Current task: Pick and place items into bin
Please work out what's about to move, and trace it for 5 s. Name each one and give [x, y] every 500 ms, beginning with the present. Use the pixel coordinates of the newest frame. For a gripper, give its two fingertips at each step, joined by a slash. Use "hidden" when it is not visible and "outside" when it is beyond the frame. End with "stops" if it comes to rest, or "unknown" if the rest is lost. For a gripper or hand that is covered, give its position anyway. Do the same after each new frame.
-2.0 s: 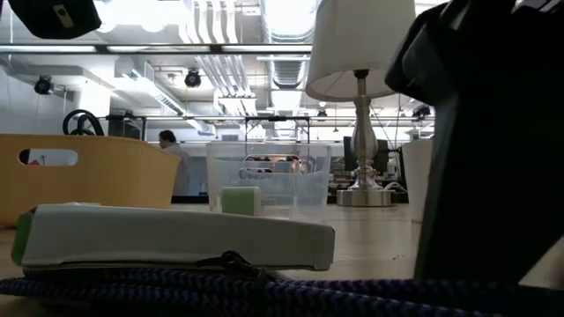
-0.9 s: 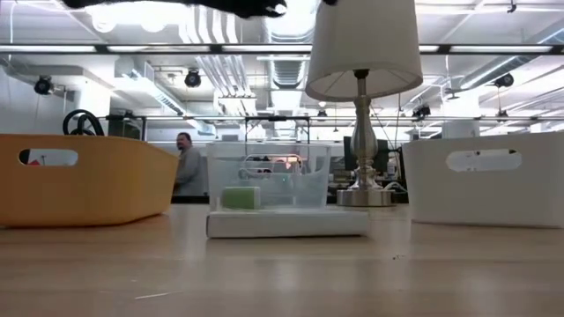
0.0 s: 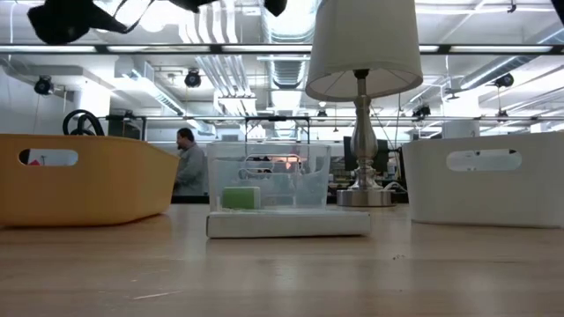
purple braided cable: [141, 4] [187, 29] [128, 0] hidden hidden [72, 113] [64, 122] [51, 138] [37, 154] [32, 161] [34, 162]
coiled black cable: [83, 132] [83, 132] [83, 132] [83, 132] [83, 132] [83, 132] [80, 133] [75, 135] [71, 137] stops
robot's left gripper: [124, 17]/outside outside [140, 26]/outside outside outside [145, 40]/[145, 39] [94, 113]/[101, 106] [107, 109]/[121, 91] [80, 81]/[85, 64] outside outside
robot's right gripper: [178, 9]/[178, 9] [217, 47]/[217, 48] [204, 12]/[205, 12] outside [165, 7]/[165, 7] [188, 43]/[205, 53] [198, 38]/[221, 52] [259, 56]/[277, 63] [355, 51]/[364, 54] [403, 81]/[408, 79] [397, 85]/[401, 83]

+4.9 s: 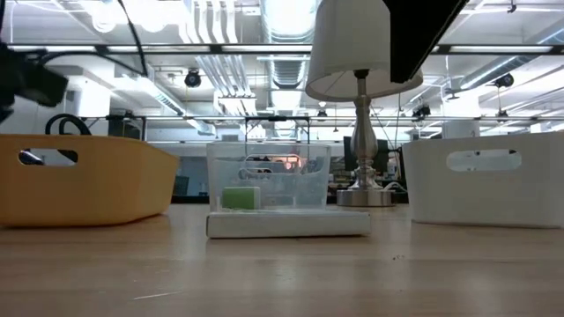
purple braided cable: [32, 161] [42, 164] [47, 165] [56, 167] [58, 167] hidden hidden hidden hidden [51, 162] [51, 162]
orange plastic bin: [75, 180] [83, 180] [83, 180] [91, 180] [93, 180] stops
robot's left gripper: outside [78, 135]/[78, 135] [25, 149]/[25, 149] [52, 152]/[52, 152] [105, 142]/[105, 142] [127, 183]/[127, 183] [128, 105]/[128, 105] [167, 23]/[166, 18] outside outside outside
robot's right gripper: [398, 85]/[403, 83] [389, 86]/[393, 85] [387, 81]/[391, 80] [386, 80]/[390, 79] [384, 80]/[389, 80] [380, 80]/[385, 79] [380, 80]/[385, 79] [517, 22]/[509, 28] outside outside outside

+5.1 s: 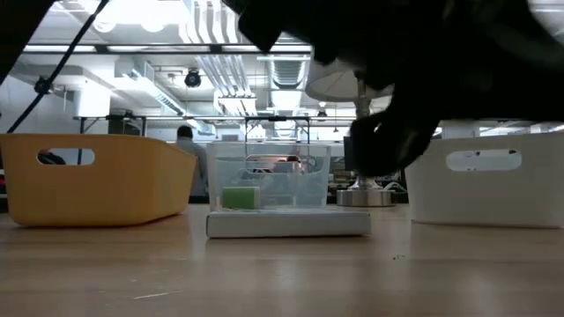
green and white Acer box: hidden [539, 252] [536, 256] [529, 262] [527, 262] [527, 262] [506, 257] [472, 225] [430, 176] [426, 167] [432, 170]
flat white cardboard box: [288, 223] [288, 223] [273, 223] [264, 223] [267, 222] [267, 222] [258, 221] [258, 221] [264, 221] stops
robot's left gripper: outside outside [478, 250]/[478, 250] [463, 234]/[463, 234] [544, 69]/[544, 69] [521, 186]/[521, 186] [423, 276]/[423, 276] [479, 217]/[479, 217] [466, 231]/[466, 231] [468, 224]/[468, 224] [493, 200]/[493, 200]
robot's right gripper: outside outside outside outside outside outside outside [446, 80]/[446, 80] [506, 41]/[505, 41] [525, 33]/[466, 53] outside/[482, 75]

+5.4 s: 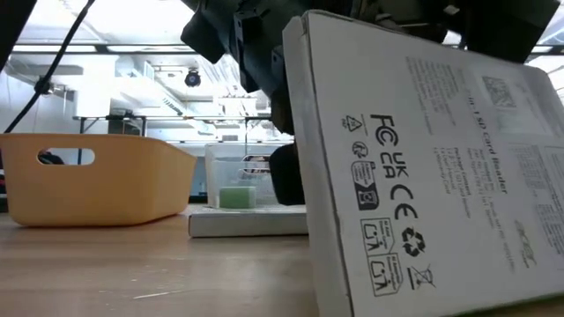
green and white Acer box: [436, 172] [441, 172] [457, 161] [496, 94] [498, 83] [465, 144] [460, 167] hidden hidden hidden hidden
flat white cardboard box: [268, 221] [268, 221] [268, 221] [268, 221] [268, 221] [268, 221] [268, 221] [268, 221] [268, 221] [268, 221] [288, 226]
robot's left gripper: [505, 181]/[505, 181] [500, 185]/[500, 185] [492, 191]/[492, 191] [417, 66]/[417, 66] [316, 56]/[316, 56] [299, 75]/[299, 75] [299, 85]/[299, 85] [258, 84]/[258, 84] [150, 113]/[150, 113] [120, 127]/[120, 127] [124, 127]/[124, 127]
robot's right gripper: outside/[487, 103] outside/[495, 113] outside outside outside [450, 122]/[456, 124] [480, 118]/[504, 120] [456, 38]/[446, 59] [313, 155]/[314, 154] [278, 187]/[278, 187] [342, 226]/[342, 226]

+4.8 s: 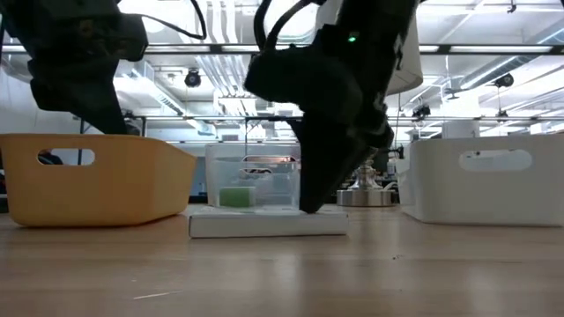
flat white cardboard box: [268, 221] [302, 230] [319, 234] [319, 234] [319, 234] [319, 234] [326, 234] [329, 229] [326, 230] [308, 237] [295, 242]
robot's left gripper: [121, 127]/[121, 127] [126, 126]/[126, 126] [171, 69]/[171, 69] outside outside [228, 138]/[228, 138] [321, 221]/[321, 221] [316, 210]/[316, 210] [295, 200]/[295, 200] [297, 202]/[297, 202] [283, 228]/[283, 228]
robot's right gripper: [311, 220]/[311, 220] [400, 217]/[400, 217] [430, 89]/[430, 89] [448, 123]/[448, 123] [402, 164]/[402, 164] [370, 178]/[370, 178] [380, 209]/[380, 209] [374, 197]/[374, 197] [377, 234]/[377, 234] [351, 224]/[351, 224] [348, 224]/[348, 224]

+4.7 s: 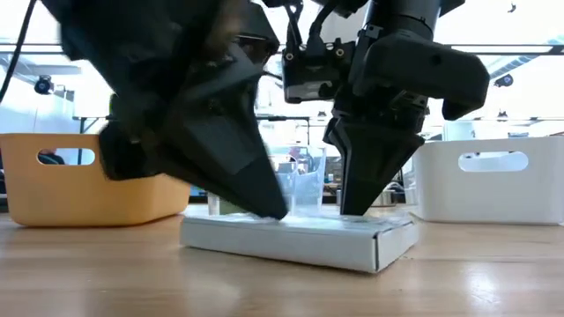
flat white cardboard box: [300, 240] [291, 244] [282, 247] [294, 248] [305, 246] [317, 247] [298, 185] [290, 160] [294, 160] [294, 162] [283, 166]
robot's left gripper: [284, 196]/[284, 196] [263, 199]/[263, 199] [207, 172]/[207, 172] [232, 232]/[232, 232] [215, 257]/[215, 257] [250, 247]/[250, 247] [250, 253]/[250, 253] [250, 253]/[250, 253] [274, 240]/[274, 240] [284, 241]/[284, 241] [251, 258]/[251, 258]
robot's right gripper: [349, 224]/[349, 224] [354, 225]/[354, 225] [348, 224]/[348, 224] [344, 226]/[344, 226] [362, 216]/[362, 216] [368, 237]/[368, 237] [289, 103]/[289, 103] [322, 94]/[322, 94] [436, 36]/[418, 71] [321, 84]/[354, 125] [217, 82]/[289, 119]

